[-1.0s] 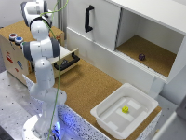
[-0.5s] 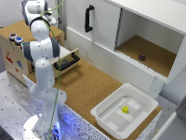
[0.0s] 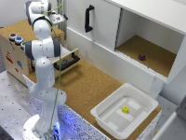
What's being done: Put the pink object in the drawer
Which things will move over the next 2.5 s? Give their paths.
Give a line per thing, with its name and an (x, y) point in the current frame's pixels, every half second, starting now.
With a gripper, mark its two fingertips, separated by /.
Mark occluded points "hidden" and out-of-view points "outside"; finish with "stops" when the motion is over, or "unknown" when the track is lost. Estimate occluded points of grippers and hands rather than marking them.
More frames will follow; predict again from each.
gripper: (51, 29)/(42, 32) (52, 30)/(44, 34) (52, 31)/(45, 34) (50, 31)/(45, 34) (49, 30)/(46, 31) (52, 33)/(49, 34)

